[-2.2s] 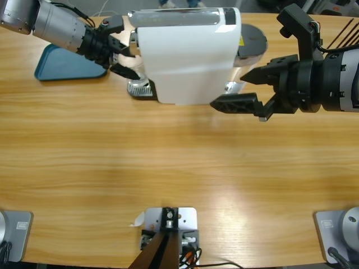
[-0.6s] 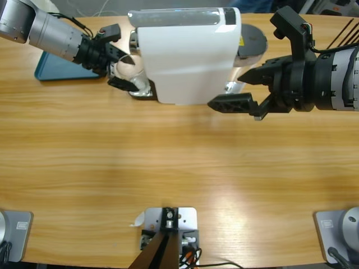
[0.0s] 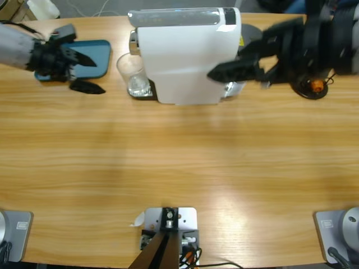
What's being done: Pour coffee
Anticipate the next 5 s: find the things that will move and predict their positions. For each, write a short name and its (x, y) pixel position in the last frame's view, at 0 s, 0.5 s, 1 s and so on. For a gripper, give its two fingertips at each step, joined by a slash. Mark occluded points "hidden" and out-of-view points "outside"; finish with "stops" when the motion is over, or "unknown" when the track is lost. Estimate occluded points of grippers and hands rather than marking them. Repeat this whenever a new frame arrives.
robot's left gripper: (93, 61)/(99, 87) (24, 81)/(48, 94) outside/(21, 106) (2, 105)/(33, 111) (5, 107)/(37, 112) (6, 105)/(37, 110) (8, 105)/(39, 111) (10, 106)/(41, 112) (11, 106)/(42, 113) (11, 106)/(42, 112) (13, 107)/(44, 114)
robot's right gripper: (227, 69)/(247, 55) outside outside outside outside outside outside outside outside (233, 8)/(233, 8) outside

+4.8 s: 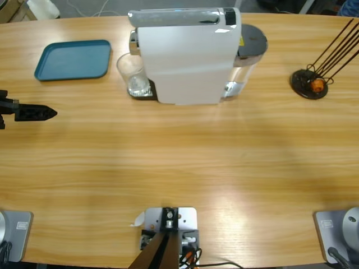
robot's left gripper: (11, 106)/(43, 113) (21, 106)/(48, 124) (24, 102)/(47, 123) (40, 124)/(61, 149) (52, 90)/(73, 120) (39, 89)/(61, 119) (18, 75)/(43, 104) (15, 73)/(41, 101) (21, 76)/(46, 106) (25, 78)/(50, 108) (25, 79)/(50, 109)
robot's right gripper: outside (273, 9)/outside (264, 106)/(291, 71) (260, 120)/(284, 85) (278, 124)/(301, 86) (278, 121)/(302, 83) (279, 118)/(304, 82) (279, 117)/(303, 80) (276, 118)/(300, 81) (274, 118)/(299, 82) (270, 121)/(293, 85)

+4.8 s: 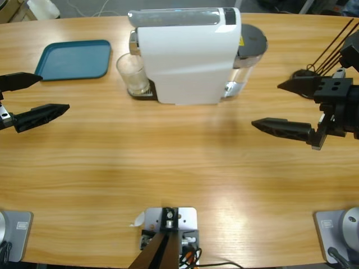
robot's left gripper: (25, 79)/(50, 109) (30, 81)/(54, 112) (38, 86)/(60, 116) (38, 87)/(61, 117) (39, 88)/(61, 118) (70, 77)/(91, 107) (96, 68)/(112, 93) (103, 58)/(119, 81) (114, 53)/(128, 75) (119, 54)/(132, 77) (127, 59)/(132, 67)
robot's right gripper: (270, 121)/(293, 85) (270, 121)/(293, 85) (271, 119)/(293, 86) (270, 119)/(296, 83) (276, 112)/(304, 74) (276, 113)/(304, 74) (274, 114)/(301, 76) (273, 115)/(300, 77) stops

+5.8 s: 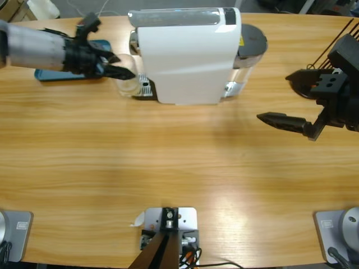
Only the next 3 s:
clear glass cup: (125, 75) (48, 39) (54, 52) (60, 51) (65, 50) stops
robot's left gripper: (123, 65)/(123, 65) (39, 25)/(39, 25) (44, 41)/(44, 41) (46, 42)/(69, 42) (31, 27)/(59, 26) (20, 71)/(48, 85) (50, 116)/(69, 141)
robot's right gripper: (272, 115)/(300, 77) (272, 108)/(301, 71) (266, 111)/(294, 75) (261, 115)/(287, 80) (261, 115)/(287, 80) (279, 120)/(308, 86) (281, 120)/(312, 89)

